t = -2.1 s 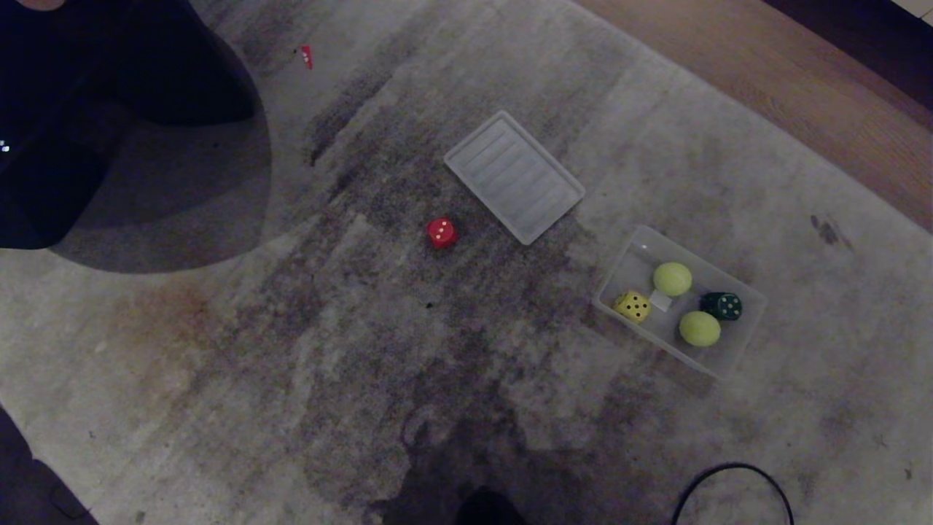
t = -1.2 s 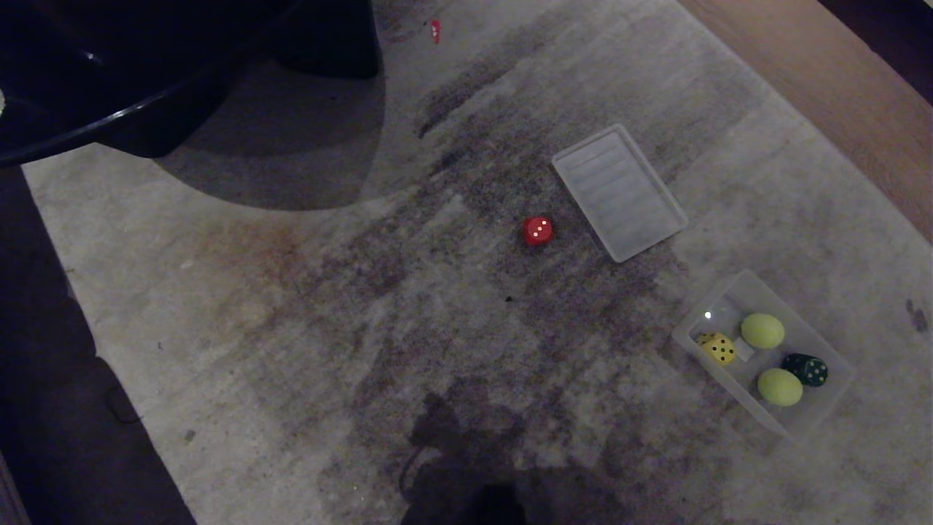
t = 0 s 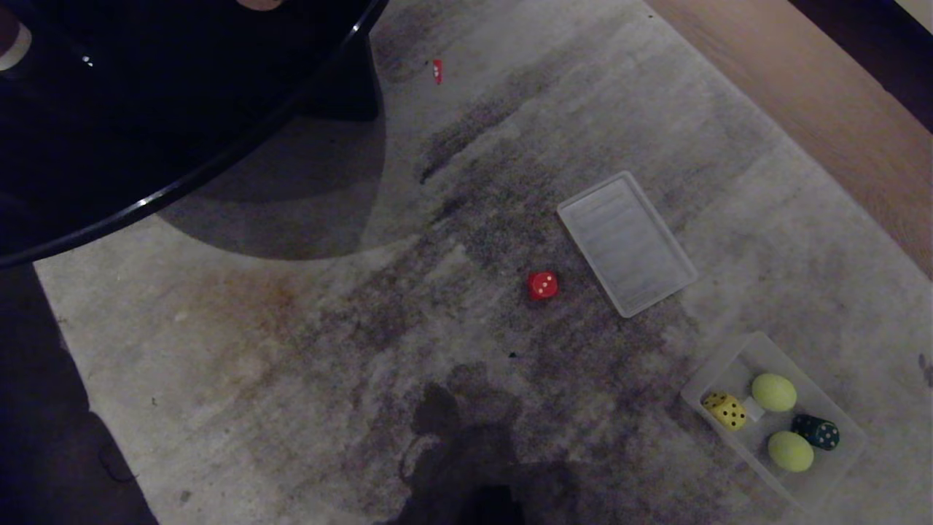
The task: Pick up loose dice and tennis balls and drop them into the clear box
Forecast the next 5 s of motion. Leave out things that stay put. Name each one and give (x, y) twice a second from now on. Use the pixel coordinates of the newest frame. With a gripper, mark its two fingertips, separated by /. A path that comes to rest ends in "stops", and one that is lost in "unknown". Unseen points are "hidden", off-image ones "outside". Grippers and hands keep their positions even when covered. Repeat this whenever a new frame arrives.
red die: (542, 286) (568, 301) (592, 316) (601, 319) (605, 318) (616, 322) (638, 330) (649, 333) (652, 330) (659, 322) (667, 312)
tennis ball: (774, 392) (787, 424) (800, 454) (813, 464) (824, 467) (830, 477) (844, 498) (852, 508) (853, 506) (858, 499) (864, 492)
tennis ball: (790, 451) (799, 482) (807, 511) (818, 521) (827, 524) (827, 524) hidden hidden hidden hidden hidden

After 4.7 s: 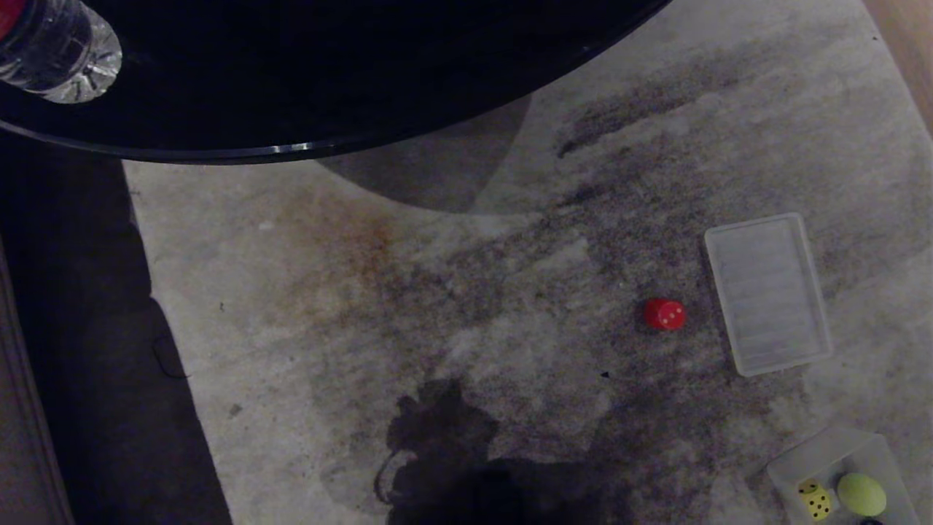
red die: (665, 315) (669, 310) (669, 309) (669, 309) (669, 309) (669, 309) (669, 309) (679, 311) (694, 315) (708, 318) (809, 370)
robot's right gripper: outside outside outside (831, 367)/(833, 368) (717, 350)/(731, 353) (674, 342)/(718, 348) (653, 322)/(704, 330) (648, 321)/(703, 327) (660, 323)/(690, 326) (688, 327)/(719, 329) (785, 389)/(828, 390)

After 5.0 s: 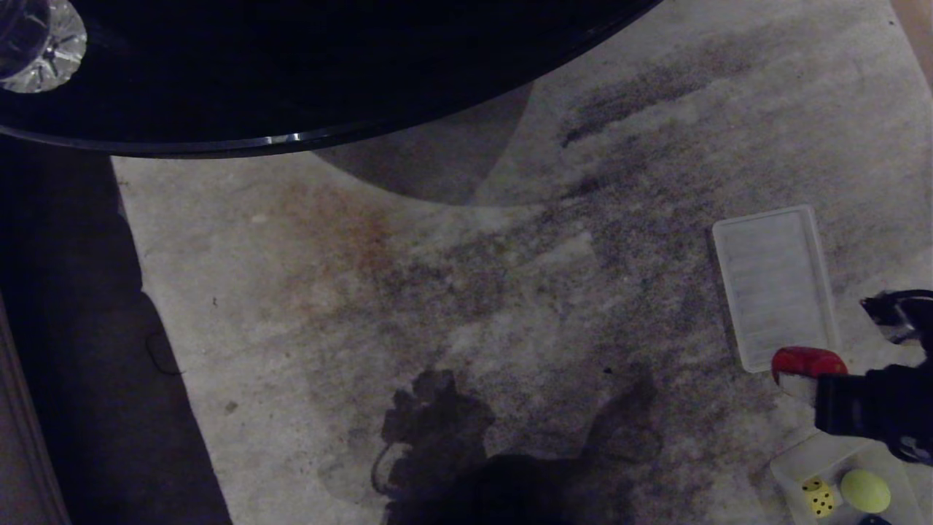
red die: (809, 370) (930, 505) hidden hidden hidden hidden hidden hidden hidden hidden hidden
tennis ball: (866, 490) (866, 490) (866, 490) (866, 490) (866, 490) (866, 490) (859, 499) (851, 511) (845, 520) (840, 524) hidden
robot's right gripper: (785, 389)/(828, 390) outside outside outside stops

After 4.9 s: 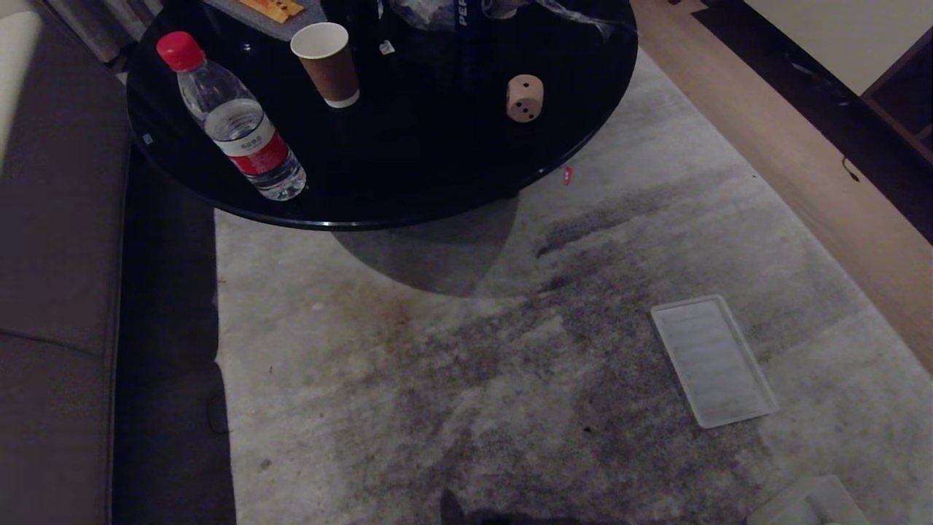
tennis ball: hidden (800, 493) (735, 430) (669, 386) (659, 379) (659, 379) (659, 379) (659, 379) (662, 372) (670, 358) (682, 343)
tennis ball: hidden hidden (752, 477) (701, 434) (692, 427) (692, 427) (692, 427) (692, 427) (696, 421) (703, 408) (713, 394)

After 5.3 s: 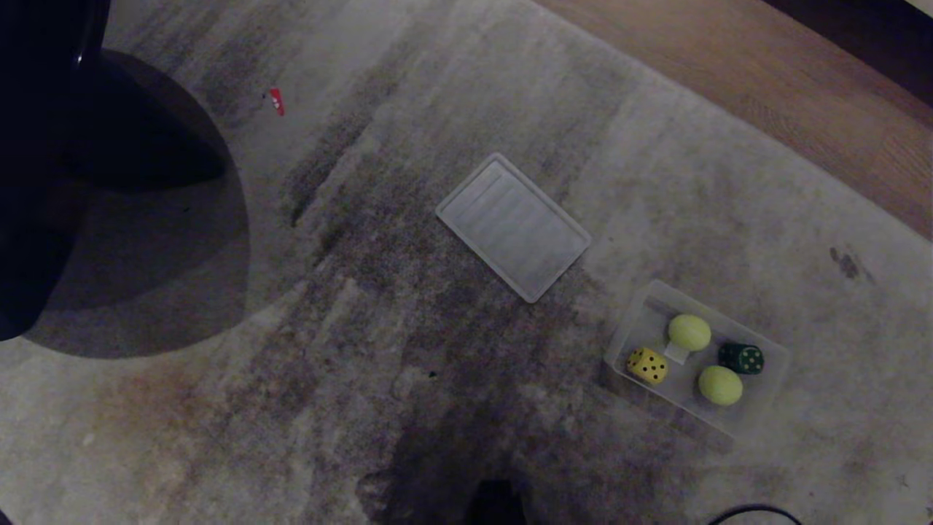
red die: hidden hidden hidden hidden (924, 407) (841, 367) (739, 329) (700, 309) stops
tennis ball: (690, 332) (706, 319) (715, 311) (717, 309) (717, 309) (717, 309) (718, 309) (727, 316) (734, 331) stops
tennis ball: (720, 385) (734, 374) (744, 368) (746, 366) stops
robot's right gripper: outside outside outside outside outside (804, 361)/(843, 369) (723, 343)/(756, 350) (698, 332)/(744, 342) (737, 356)/(786, 368) (869, 466)/(870, 466) outside

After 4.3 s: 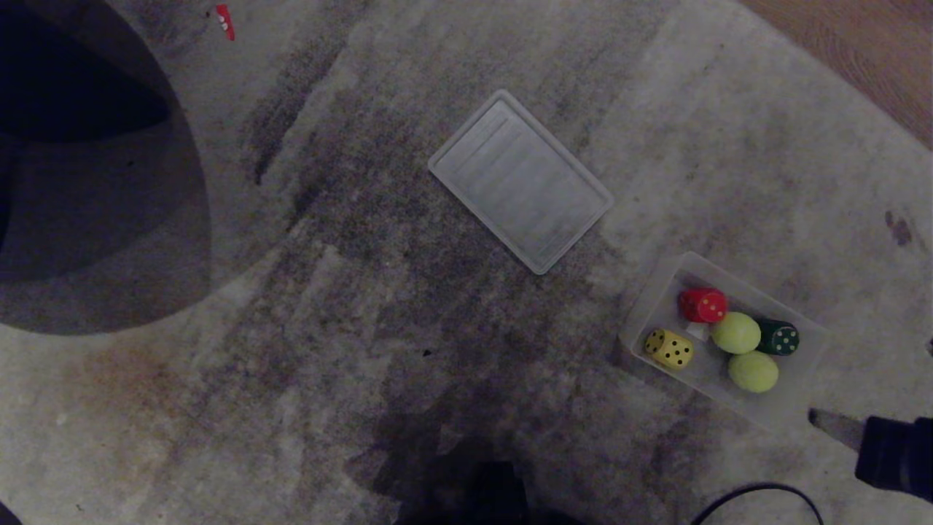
red die: (703, 305) (703, 305) (703, 305) (703, 305) (703, 305) (694, 312) (684, 319) (673, 331) (662, 347) (652, 362) (646, 379)
tennis ball: (735, 332) (735, 332) (735, 332) (735, 332) (735, 332) (726, 339) (717, 345) (705, 356) (692, 370) (682, 385) (674, 402)
tennis ball: (752, 370) (752, 370) (752, 370) (752, 370) (752, 370) (744, 376) (736, 383) (725, 392) (713, 405) (705, 419) (697, 434)
robot's right gripper: (820, 423)/(836, 425) outside outside stops

